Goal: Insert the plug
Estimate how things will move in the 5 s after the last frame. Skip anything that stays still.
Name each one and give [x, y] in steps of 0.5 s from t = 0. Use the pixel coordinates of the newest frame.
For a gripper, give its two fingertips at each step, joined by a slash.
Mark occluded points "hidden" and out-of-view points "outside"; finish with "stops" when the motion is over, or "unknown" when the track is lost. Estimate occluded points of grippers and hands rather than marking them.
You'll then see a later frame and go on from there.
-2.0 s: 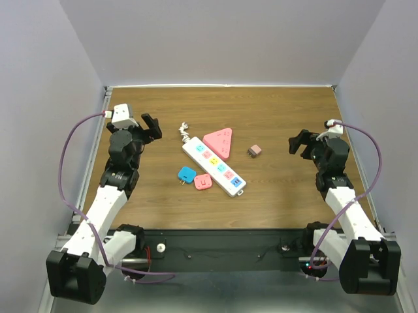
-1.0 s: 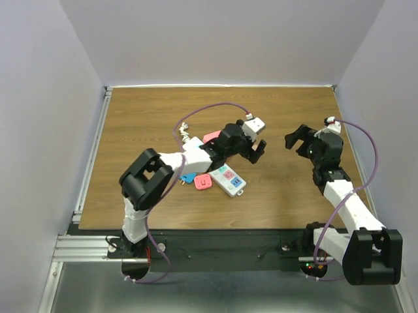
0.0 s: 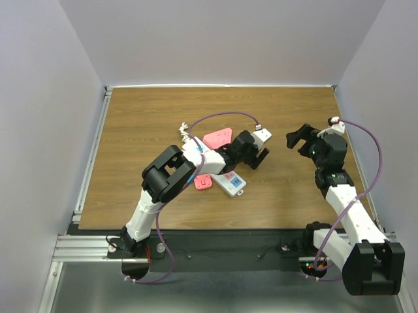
small dusty-pink charger plug: hidden [255, 152] [251, 159] [254, 161] [254, 163] [255, 164] [253, 149] [244, 154] [236, 163] [229, 171] [229, 172]
robot's left gripper: [248, 147]/[260, 159] [249, 150]/[255, 157] [247, 154]/[252, 162] [248, 159]/[253, 167] [249, 160]/[254, 169] [248, 161]/[254, 170] [221, 156]/[231, 167] [196, 156]/[209, 158] stops
robot's right gripper: [287, 133]/[305, 140] [286, 132]/[304, 138] [266, 144]/[277, 147] [253, 156]/[260, 158] [251, 160]/[256, 162] [252, 160]/[254, 161] [254, 141]/[256, 141] [231, 155]/[235, 153] [224, 167]/[229, 164] stops

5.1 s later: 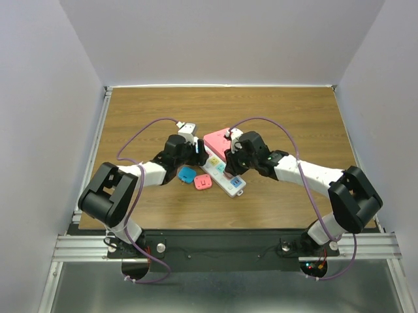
white power strip: [214, 167] [215, 167] [215, 167] [214, 168] [213, 169] [211, 170] [208, 171] [208, 171] [218, 164] [229, 156] [230, 155]
pink triangular socket: [219, 142] [219, 142] [220, 142] [221, 142] [222, 141] [223, 140] [223, 139] [223, 139] [235, 135] [249, 131] [250, 130]
pink square plug: [202, 182] [202, 182] [202, 182] [202, 183] [199, 185] [196, 188] stops
robot's left gripper: [194, 153]/[208, 155] [195, 152]/[208, 155] [197, 151]/[207, 153] [198, 150]/[208, 152] [199, 150]/[208, 152] [200, 150]/[209, 152] [200, 149]/[209, 151] [199, 149]/[210, 151] [183, 143]/[198, 144] [184, 166]/[199, 167] [178, 171]/[193, 171]
robot's right gripper: [226, 169]/[230, 166] [225, 171]/[229, 167] [223, 173]/[228, 169] [221, 174]/[226, 172] [216, 177]/[222, 175] [213, 180]/[219, 179] [211, 183]/[217, 181] [210, 183]/[216, 181] [218, 173]/[224, 173] [230, 163]/[237, 163] [224, 170]/[245, 166]

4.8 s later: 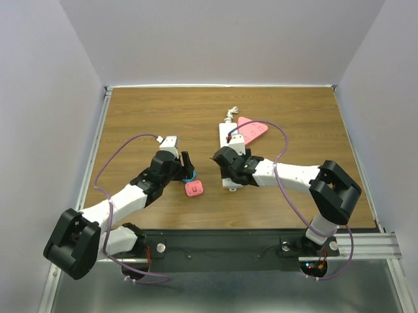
blue square plug: [187, 175] [187, 171] [197, 170] [202, 168] [205, 165] [209, 162] [211, 161] [209, 159] [211, 157] stops
robot's left gripper: [178, 167]/[193, 167] [179, 174]/[196, 175] [187, 174]/[205, 177] [195, 174]/[211, 178] [200, 175]/[211, 177] [202, 180]/[208, 182] [200, 172]/[214, 175] [190, 166]/[205, 168] [187, 162]/[202, 163] [201, 165]/[218, 166] [197, 162]/[215, 163]
robot's right gripper: [227, 169]/[244, 167] [227, 160]/[248, 157] [230, 158]/[251, 155] [230, 158]/[251, 155] [229, 159]/[250, 155] [231, 158]/[251, 155] stops

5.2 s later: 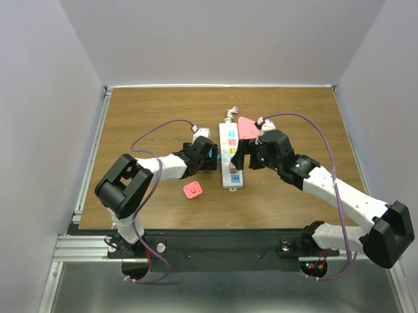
blue square plug: [212, 155] [207, 155] [208, 154] [209, 153] [211, 152] [209, 155] [211, 159] [218, 161] [221, 163] [223, 159] [237, 141]
robot's left gripper: [194, 161]/[213, 163] [178, 160]/[197, 160] [196, 156]/[215, 158] [196, 156]/[215, 156] [195, 155]/[214, 157] [198, 156]/[213, 159] [202, 155]/[215, 162] [212, 159]/[224, 170] [214, 159]/[226, 171] [213, 157]/[227, 170] [197, 151]/[216, 161]
robot's right gripper: [232, 159]/[252, 156] [232, 159]/[251, 156] [231, 160]/[251, 157] [233, 158]/[252, 155] [233, 158]/[252, 155] [233, 158]/[252, 156] [228, 158]/[244, 156] [218, 157]/[231, 157] [216, 160]/[223, 160] [219, 160]/[221, 160] [235, 139]/[237, 139]

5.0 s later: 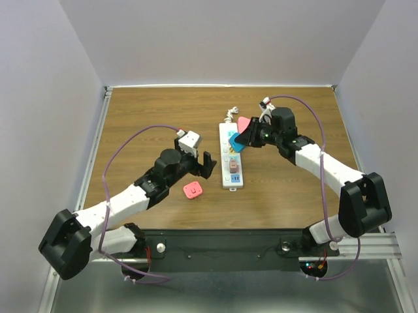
blue square plug: [237, 142] [238, 129] [234, 134] [234, 136] [234, 136] [233, 137] [232, 137] [232, 138] hidden hidden hidden
robot's left gripper: [197, 151]/[216, 161] [195, 154]/[213, 158] [204, 151]/[220, 154] stops
robot's right gripper: [235, 139]/[237, 139] [236, 126]/[239, 126] [233, 131]/[236, 132] [234, 132]/[237, 132] [233, 131]/[236, 131] [231, 133]/[235, 133] stops

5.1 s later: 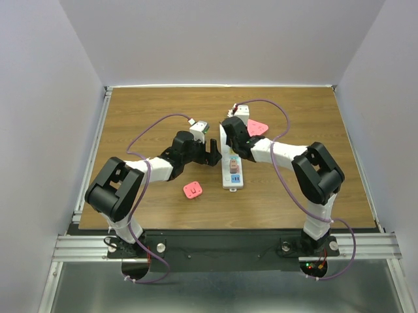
pink square plug: [193, 190] [193, 190] [193, 190] [193, 190] [193, 190] [193, 190] [195, 189] [204, 188] hidden hidden hidden
robot's left gripper: [205, 151]/[221, 156] [205, 151]/[221, 156] [203, 148]/[219, 153] [197, 143]/[214, 148] [185, 171]/[203, 172] [182, 184]/[201, 181] [183, 192]/[203, 186] [198, 184]/[218, 181] [197, 191]/[217, 194] [200, 188]/[218, 192] [208, 192]/[225, 198]
robot's right gripper: [233, 137]/[236, 137] [232, 137]/[235, 137] [231, 139]/[236, 139] [228, 144]/[244, 143] [236, 137]/[256, 138] [239, 140]/[260, 140] [242, 136]/[262, 136] [243, 139]/[262, 138] stops

